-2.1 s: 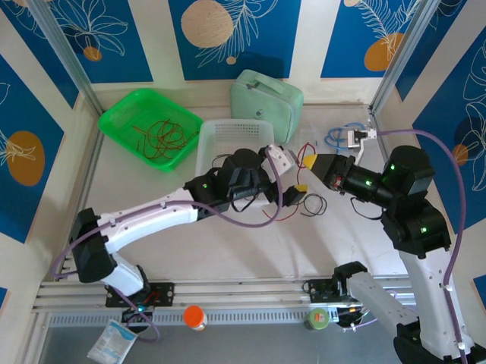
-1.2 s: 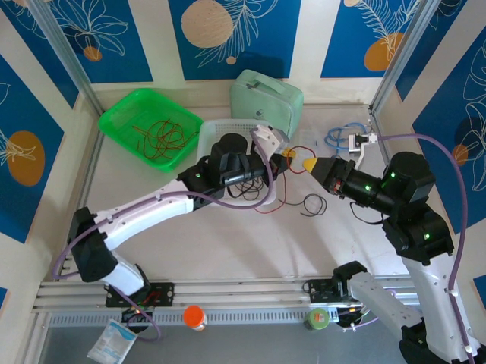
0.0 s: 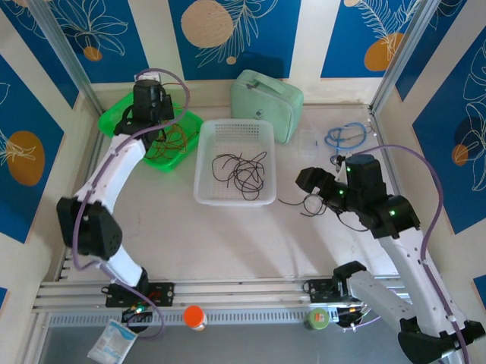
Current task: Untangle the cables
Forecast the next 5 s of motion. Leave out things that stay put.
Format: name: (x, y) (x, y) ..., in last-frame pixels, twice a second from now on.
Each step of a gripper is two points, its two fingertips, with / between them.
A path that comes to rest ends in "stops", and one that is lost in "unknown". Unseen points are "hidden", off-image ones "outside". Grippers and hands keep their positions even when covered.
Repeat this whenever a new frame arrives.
red cable: (171, 125) (164, 138) stops
black cable: (309, 205) (309, 205) (309, 205) (309, 205) (309, 205) (309, 205) (309, 205) (309, 205) (309, 200) (308, 177) (292, 180)
robot's left gripper: (157, 100)/(157, 100) (152, 123)/(152, 123) (146, 123)/(165, 119) (154, 105)/(177, 101) (188, 149)/(211, 150) (193, 151)/(215, 153) (194, 149)/(217, 151) (194, 148)/(217, 149) (194, 146)/(217, 148) (214, 149)/(234, 155) (264, 151)/(280, 166)
robot's right gripper: (300, 179)/(320, 192) (299, 194)/(320, 207) (304, 203)/(324, 215) (311, 204)/(324, 212) (305, 199)/(311, 203) (303, 193)/(314, 196) (299, 207)/(310, 202) (301, 211)/(311, 206) (303, 209)/(307, 207) (305, 182)/(305, 182) (302, 174)/(302, 174)

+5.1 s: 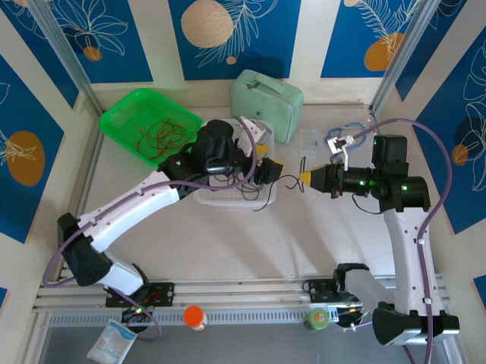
black cable: (289, 182) (295, 181) (300, 174) (295, 166) (284, 158) (266, 157) (249, 156) (245, 158) stops
robot's left gripper: (268, 150)/(283, 165) (277, 160)/(290, 174) (295, 190)/(303, 207) (290, 207)/(290, 207) (265, 214)/(265, 215) (241, 210)/(242, 211) (225, 184)/(225, 184) (226, 178)/(242, 181) (215, 156)/(242, 163) (150, 144)/(183, 149) (130, 191)/(158, 190)
robot's right gripper: (301, 176)/(301, 175) (309, 174)/(309, 174) (312, 162)/(312, 162) (316, 152)/(316, 152) (296, 142)/(296, 142) (252, 130)/(252, 130) (244, 131)/(244, 131) (245, 145)/(249, 145) (240, 138)/(256, 139) (281, 144)/(304, 142) (315, 190)/(335, 190)

